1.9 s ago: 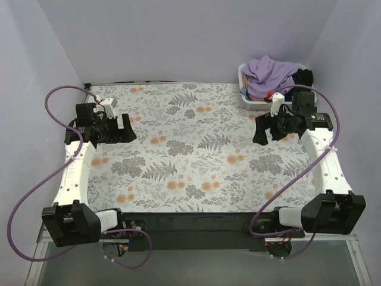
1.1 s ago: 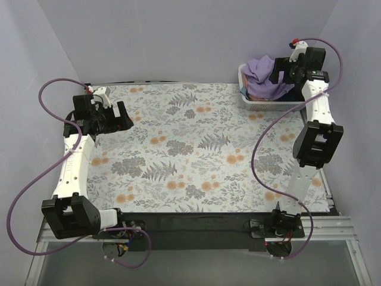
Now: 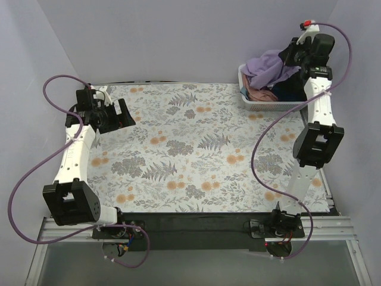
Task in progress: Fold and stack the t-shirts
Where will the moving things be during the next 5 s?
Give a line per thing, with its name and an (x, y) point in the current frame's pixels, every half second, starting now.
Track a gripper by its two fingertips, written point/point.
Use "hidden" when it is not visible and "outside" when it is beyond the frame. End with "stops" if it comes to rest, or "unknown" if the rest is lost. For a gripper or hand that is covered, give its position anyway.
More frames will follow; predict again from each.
purple t-shirt: (268, 69) (268, 74) (225, 83) (221, 148) (226, 153) (226, 152) (227, 151) (213, 151) (209, 146) stops
robot's left gripper: (117, 128)/(135, 122) (118, 124)/(136, 118) (117, 117)/(135, 113) (130, 135)/(146, 139) (164, 170)/(172, 175) (170, 169)/(179, 172) (177, 166)/(178, 166) (134, 159)/(135, 159) (125, 152)/(126, 152) (124, 146)/(137, 151) (126, 141)/(139, 146)
robot's right gripper: (280, 53)/(280, 53) (277, 15)/(277, 15) (252, 4)/(252, 4) (262, 115)/(277, 111) (232, 169)/(239, 156) (230, 185)/(234, 169) (231, 182)/(233, 171) (257, 164)/(257, 164) (262, 148)/(262, 147) (245, 164)/(247, 148) (232, 184)/(235, 170)

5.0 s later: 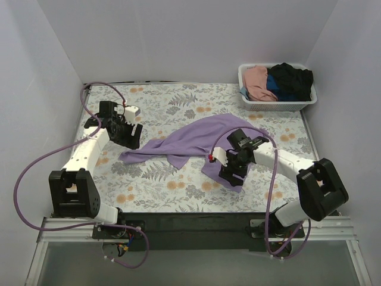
purple t-shirt: (209, 145) (209, 145) (206, 154) (211, 155) (211, 155) (211, 155) (200, 130) (175, 103) (163, 95) (160, 83) (174, 57)
robot's left gripper: (126, 141)/(139, 146) (122, 140)/(136, 144) (126, 147)/(136, 155) (137, 178)/(139, 187) (143, 176)/(144, 187) (143, 183)/(143, 185) (113, 117)/(114, 118) (60, 71)/(63, 72) (24, 36)/(27, 36) (60, 43)/(62, 43) (53, 28)/(55, 28)
robot's right gripper: (232, 185)/(235, 171) (237, 176)/(237, 176) (267, 177)/(267, 177) (273, 172)/(273, 172) (273, 173)/(273, 173) (272, 171)/(272, 171) (269, 100)/(269, 100) (279, 58)/(279, 58) (299, 19)/(299, 19) (262, 16)/(262, 16) (274, 0)/(274, 0)

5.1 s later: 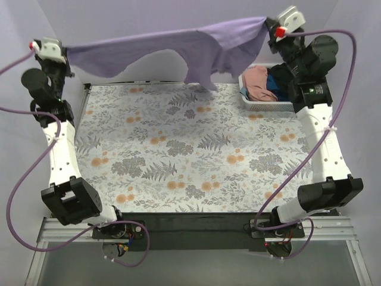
purple t-shirt: (179, 49) (173, 106) (175, 121) (174, 133) (174, 133) (173, 131) stops
robot's left gripper: (63, 47)/(64, 47) (107, 125)/(109, 126) (108, 151)/(109, 153) (101, 144)/(103, 146) (102, 143)/(107, 147) (104, 142)/(110, 147) (110, 135)/(117, 140) (198, 155)/(198, 160) (210, 155)/(210, 160) (214, 160)/(214, 167) (215, 162)/(214, 169)
robot's right gripper: (268, 17)/(268, 17) (241, 121)/(241, 121) (237, 158)/(237, 158) (232, 163)/(234, 153) (217, 197)/(217, 184) (219, 181)/(219, 181) (228, 150)/(232, 143) (237, 152)/(242, 148) (234, 151)/(237, 150) stops

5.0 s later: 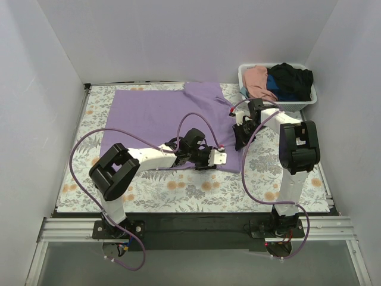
purple t-shirt: (172, 129) (172, 129) (172, 129) (174, 140) (176, 145) (176, 145) (178, 142) (180, 139) (180, 139) (181, 142) (185, 148)
robot's left gripper: (215, 162)/(215, 169) (216, 164)/(215, 169) (218, 164)/(217, 166) (200, 195)/(199, 197) (192, 190)/(188, 199) (178, 175)/(178, 183) (199, 191)/(197, 198) (210, 189)/(209, 196) (152, 148)/(155, 153) (120, 172)/(123, 175) (116, 180)/(119, 183)
robot's right gripper: (236, 149)/(237, 149) (236, 149)/(236, 149) (232, 151)/(240, 147) (239, 151)/(248, 147) (234, 159)/(239, 153) (230, 176)/(233, 173) (236, 149)/(238, 147) (238, 154)/(242, 149) (239, 183)/(242, 178) (246, 199)/(247, 195) (236, 201)/(237, 197)

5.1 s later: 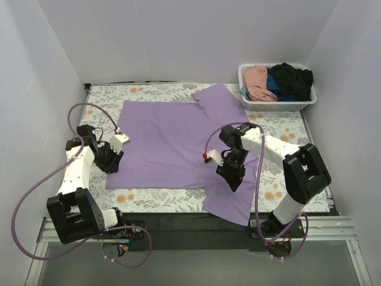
purple t-shirt: (186, 150) (185, 151) (183, 159) (182, 163) (182, 163) (182, 163) (182, 163) (182, 163) (179, 162) (176, 162) (176, 162)
robot's left gripper: (115, 168)/(118, 171) (115, 168)/(118, 170) (109, 183)/(111, 184) (104, 132)/(117, 139) (105, 106)/(121, 109) (109, 104)/(125, 108) (110, 107)/(126, 110) (124, 121)/(131, 122) (116, 124)/(120, 124) (107, 127)/(118, 128) (106, 117)/(118, 116)
robot's right gripper: (234, 191)/(234, 187) (239, 179)/(242, 175) (239, 196)/(242, 191) (227, 125)/(234, 118) (228, 107)/(234, 104) (227, 101)/(233, 99) (224, 104)/(232, 101) (222, 105)/(231, 101) (215, 107)/(227, 102) (213, 106)/(222, 102) (212, 104)/(220, 101)

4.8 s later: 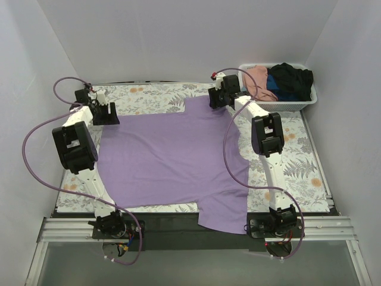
purple t-shirt: (176, 162) (176, 162) (176, 162) (176, 161) (176, 161) (176, 161) (176, 161) (176, 161) (176, 159) (175, 163) (176, 170)
robot's left gripper: (108, 123)/(120, 122) (105, 117)/(117, 115) (102, 114)/(115, 112) (102, 110)/(113, 110) (106, 110)/(113, 113) (107, 114)/(113, 117) (110, 115)/(111, 116) (111, 114)/(112, 114) (107, 109)/(108, 109) (100, 116)/(101, 117) (101, 127)/(102, 128)
robot's right gripper: (211, 104)/(220, 101) (213, 103)/(223, 101) (215, 103)/(220, 102) (215, 95)/(215, 95) (215, 94)/(215, 94) (215, 95)/(215, 95) (216, 94)/(216, 94) (217, 85)/(217, 85) (220, 88)/(220, 88) (224, 93)/(224, 93) (226, 109)/(226, 109)

